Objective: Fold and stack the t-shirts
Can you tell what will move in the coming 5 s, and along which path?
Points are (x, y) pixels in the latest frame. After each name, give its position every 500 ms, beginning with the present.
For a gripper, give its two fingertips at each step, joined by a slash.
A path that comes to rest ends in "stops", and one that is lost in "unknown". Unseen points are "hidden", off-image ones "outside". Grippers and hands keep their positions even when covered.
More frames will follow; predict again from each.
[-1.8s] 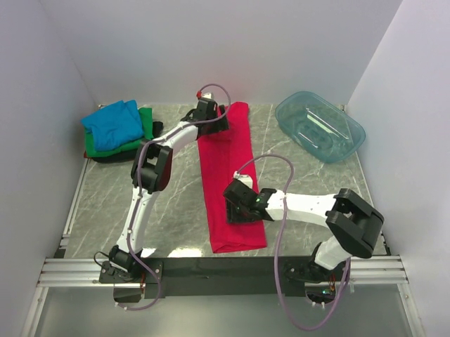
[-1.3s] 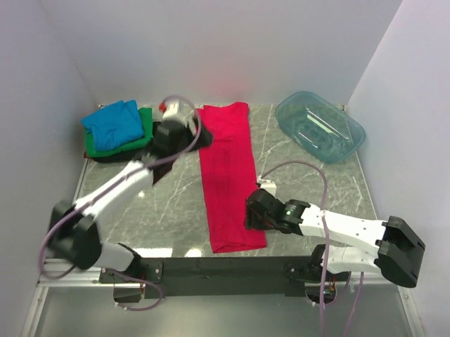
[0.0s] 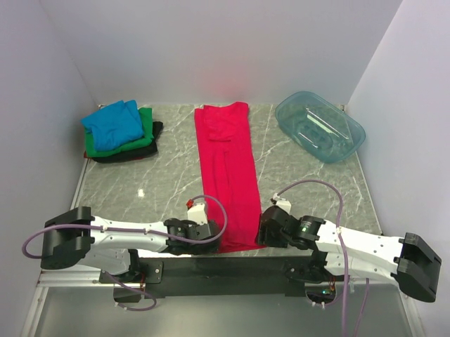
red t-shirt: (229, 179) (229, 179) (229, 179) (229, 178) (228, 174) (226, 164) (226, 157) (226, 152) stops
robot's left gripper: (203, 247)/(217, 245) (208, 247)/(219, 246) (215, 249)/(215, 249) (215, 248)/(215, 248) (216, 234)/(216, 234) (208, 208)/(208, 208) (207, 180)/(207, 180) (207, 160)/(207, 160) (205, 156)/(205, 156) (191, 152)/(204, 147) (217, 173)/(229, 171)
robot's right gripper: (256, 241)/(268, 242) (254, 243)/(267, 244) (258, 245)/(262, 246) (259, 243)/(259, 243) (253, 231)/(253, 231) (250, 203)/(250, 203) (248, 178)/(248, 178) (245, 159)/(245, 159) (244, 152)/(244, 152) (243, 148)/(254, 148) (230, 155)/(240, 155)

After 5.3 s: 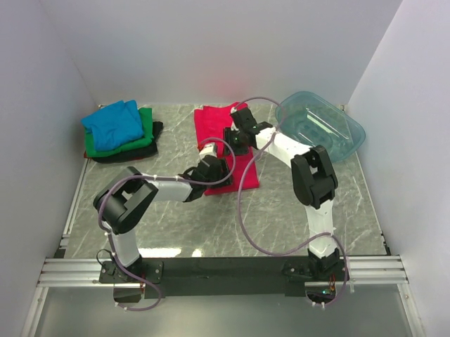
red t-shirt: (226, 150) (224, 159) (221, 172) (221, 172) (221, 172) (221, 172) (221, 172) (221, 176) (227, 193) (233, 213) (235, 216)
robot's left gripper: (220, 180)/(233, 178) (218, 192)/(230, 191) (209, 207)/(223, 206) (194, 208)/(211, 206) (186, 220)/(203, 216) (188, 218)/(204, 215) (193, 216)/(199, 215) (196, 217)/(196, 217) (203, 236)/(203, 236) (207, 261)/(207, 261) (209, 252)/(209, 252)
robot's right gripper: (223, 156)/(232, 155) (219, 161)/(227, 160) (229, 165)/(238, 165) (238, 193)/(249, 192) (246, 206)/(257, 205) (242, 215)/(253, 214) (244, 214)/(247, 214) (245, 215)/(245, 215) (253, 238)/(253, 238) (260, 261)/(260, 261) (262, 254)/(262, 254)

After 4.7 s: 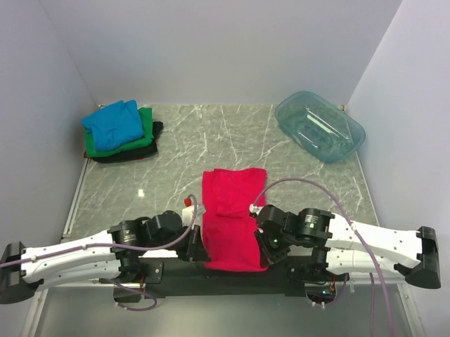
red t-shirt: (234, 220) (235, 212) (236, 206) (236, 202) (236, 199) (236, 197) (236, 197) (235, 197) (234, 196) (233, 195) (231, 192)
robot's left gripper: (210, 259)/(210, 259) (210, 240)/(210, 240) (212, 206)/(212, 206) (207, 191)/(207, 191) (205, 182)/(209, 182) (185, 173)/(205, 169) (184, 197)/(203, 194) (188, 201)/(206, 198) (195, 207)/(211, 203) (203, 200)/(218, 196) (217, 196)/(230, 193)
robot's right gripper: (262, 265)/(262, 265) (262, 233)/(262, 233) (265, 199)/(265, 199) (259, 183)/(259, 183) (256, 177)/(258, 177) (247, 166)/(258, 165) (228, 181)/(237, 180) (239, 168)/(249, 167) (246, 203)/(253, 202) (243, 200)/(250, 199) (242, 200)/(249, 199)

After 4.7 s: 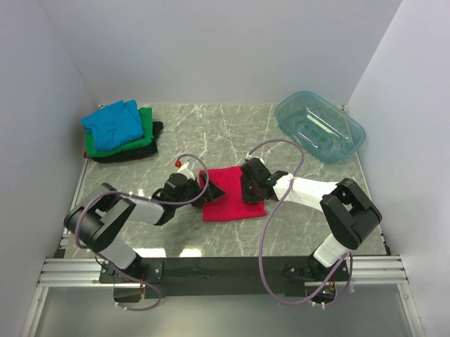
red t-shirt: (232, 194) (229, 191) (221, 184) (191, 155) (163, 124) (124, 111) (118, 120) stops
robot's left gripper: (210, 197)/(224, 194) (220, 195)/(226, 194) (209, 184)/(211, 184) (179, 151)/(181, 150) (159, 113)/(161, 112) (116, 102)/(118, 102) (107, 124)/(109, 123) (105, 130)/(109, 128) (79, 138)/(98, 125) (104, 147)/(128, 133) (150, 167)/(174, 161)
robot's right gripper: (242, 200)/(249, 199) (242, 200)/(249, 199) (245, 199)/(255, 198) (246, 182)/(257, 182) (243, 184)/(254, 183) (242, 184)/(252, 183) (241, 186)/(251, 184) (241, 186)/(251, 184) (241, 185)/(251, 183) (244, 179)/(258, 178) (256, 171)/(272, 170)

